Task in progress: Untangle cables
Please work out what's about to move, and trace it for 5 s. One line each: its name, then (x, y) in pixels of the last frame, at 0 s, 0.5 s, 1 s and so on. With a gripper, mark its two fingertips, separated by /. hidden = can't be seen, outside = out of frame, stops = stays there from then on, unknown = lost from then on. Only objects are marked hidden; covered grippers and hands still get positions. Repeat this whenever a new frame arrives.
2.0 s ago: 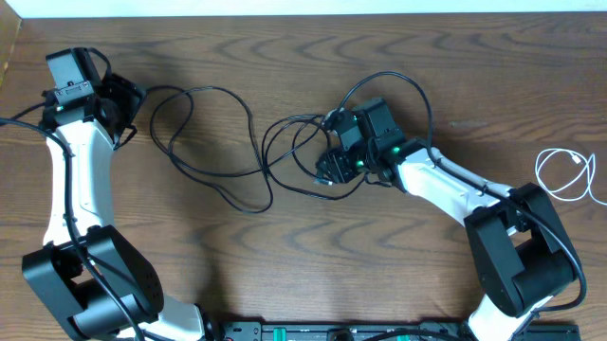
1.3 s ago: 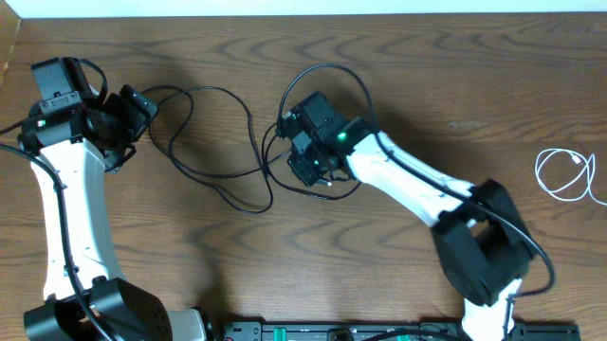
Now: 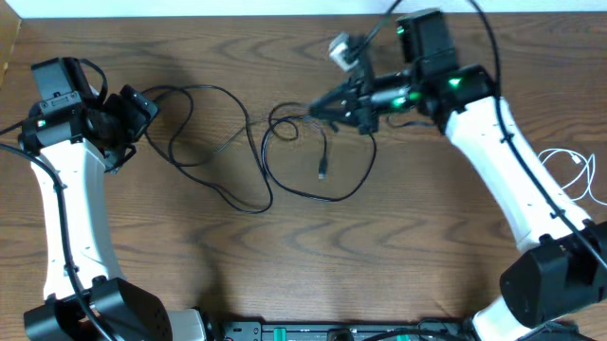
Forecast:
long black cable: (220, 142) (233, 133) (237, 133) (238, 134) (238, 135) (239, 137) (237, 143) (236, 148) (242, 150) stops
robot's left gripper: (124, 147)/(153, 109) (125, 147)/(153, 109) (126, 147)/(154, 109) (126, 147)/(154, 109) (127, 148)/(154, 109) (145, 173)/(177, 138) (228, 141)/(268, 136) (286, 135)/(322, 149) (310, 151)/(332, 154) (336, 161)/(338, 160) (338, 160)/(346, 158)
robot's right gripper: (312, 111)/(312, 111) (371, 55)/(371, 55) (385, 76)/(385, 76) (378, 82)/(378, 82) (360, 86)/(360, 86) (397, 79)/(397, 79) (390, 79)/(390, 79) (380, 81)/(381, 82) (391, 79)/(392, 79) stops

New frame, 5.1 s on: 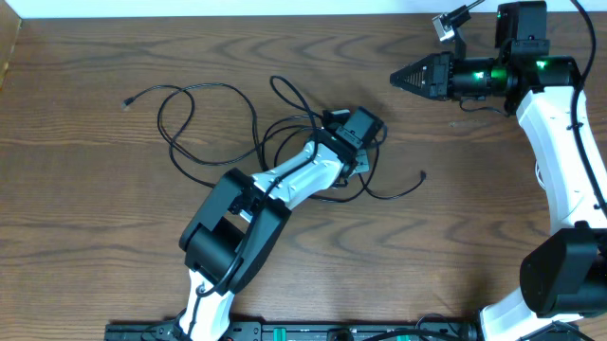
long black cable: (247, 149) (247, 149) (248, 149) (249, 150) (249, 150) (249, 150) (252, 146) (270, 141) (309, 134) (308, 141) (307, 142)
robot's left gripper: (340, 161)/(351, 159) (325, 158)/(342, 157) (259, 142)/(275, 139) (217, 142)/(231, 137) (208, 144)/(238, 134) stops
robot's right gripper: (391, 79)/(393, 79) (396, 78)/(401, 80) (360, 103)/(371, 100) (341, 162)/(351, 153) (349, 160)/(354, 154) (350, 157)/(350, 157) (349, 140)/(349, 140) (372, 95)/(372, 95) (461, 76)/(461, 76) (476, 115)/(476, 115) (419, 123)/(440, 119)

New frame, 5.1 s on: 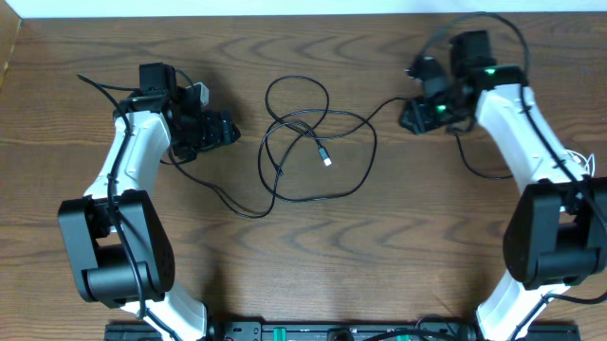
long black cable: (307, 142) (305, 142) (303, 141) (303, 140) (305, 139) (305, 138) (307, 140) (308, 145) (309, 148) (321, 157) (344, 171)
short black USB cable: (317, 152) (317, 152) (317, 152) (317, 152) (316, 152) (316, 152) (317, 144) (318, 139) (320, 144) (322, 148) (322, 149)
robot's right gripper: (398, 120)/(414, 114) (329, 130)/(341, 109) (329, 150)/(341, 128) (330, 151)/(334, 144) (331, 149)/(332, 146) (332, 146)/(333, 145) (331, 134)/(331, 134) (335, 108)/(335, 108) (349, 89)/(349, 89) (443, 71)/(443, 71) (508, 98)/(508, 98)

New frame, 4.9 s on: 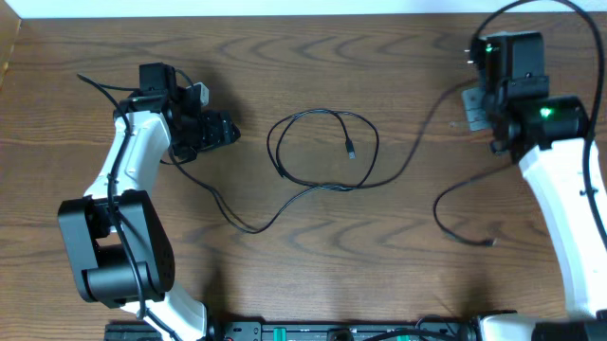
long black cable: (338, 169) (360, 177) (383, 157) (402, 128) (402, 136) (402, 136) (402, 136) (402, 136) (402, 136) (402, 135) (401, 130)
short black USB cable: (322, 149) (322, 149) (326, 145) (331, 140) (331, 140) (331, 140) (331, 140) (331, 140) (331, 140) (336, 141) (339, 136)
robot's right gripper: (496, 94)/(496, 94) (542, 120)/(542, 120) outside (593, 59)/(593, 60) (564, 88)/outside (490, 79)/(522, 85) (392, 104)/(426, 118) (385, 138)/(400, 150) (390, 140)/(404, 153) (399, 140)/(399, 140) (403, 106)/(403, 106)

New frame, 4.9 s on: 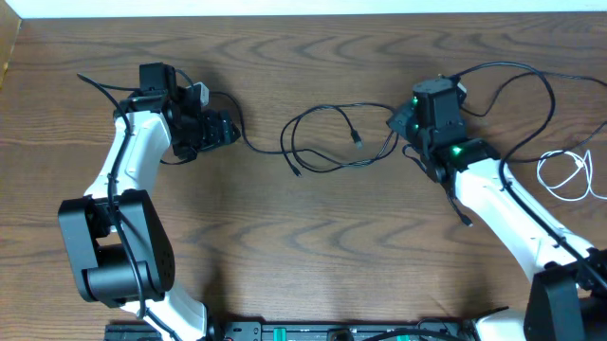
long black cable: (402, 131) (398, 128) (396, 126) (394, 125) (390, 123) (389, 124) (389, 125) (389, 125) (389, 123) (392, 125) (402, 139)
short black USB cable: (339, 136) (341, 134) (341, 134) (341, 135) (340, 136) (340, 136) (340, 136) (340, 137) (337, 136) (331, 138) (322, 146)
robot's left gripper: (207, 144)/(238, 134) (207, 144)/(238, 134) (208, 142)/(238, 132) (229, 134)/(256, 122) (266, 131)/(296, 127) (279, 139)/(307, 141) (282, 144)/(310, 147) (275, 141)/(302, 146) (263, 137)/(294, 144) (254, 135)/(285, 142) (243, 133)/(274, 141)
robot's right gripper: (403, 110)/(403, 110) (401, 87)/(401, 87) (393, 87)/(393, 87) (380, 81)/(380, 81) (377, 88)/(377, 88) (377, 91)/(377, 91) (377, 92)/(377, 92) (377, 92)/(377, 92) (377, 90)/(377, 90) (403, 60)/(403, 60) (485, 37)/(485, 37)

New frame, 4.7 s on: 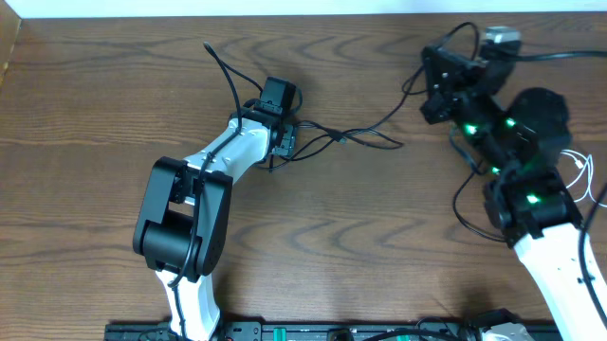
long black cable: (395, 128) (407, 146) (418, 158) (425, 161) (428, 160) (429, 159) stops
short black USB cable: (327, 140) (318, 150) (311, 157) stops
robot's left gripper: (250, 134)/(281, 141) (231, 133)/(262, 140) (219, 134)/(250, 138) stops
robot's right gripper: (426, 51)/(426, 51) (537, 30)/(537, 30) (501, 86)/(501, 86) (459, 128)/(482, 134) (436, 122)/(477, 139) (463, 126)/(512, 142) (380, 109)/(381, 109) (340, 162)/(351, 166) (335, 167)/(347, 171) (337, 172)/(351, 178) (337, 174)/(351, 180)

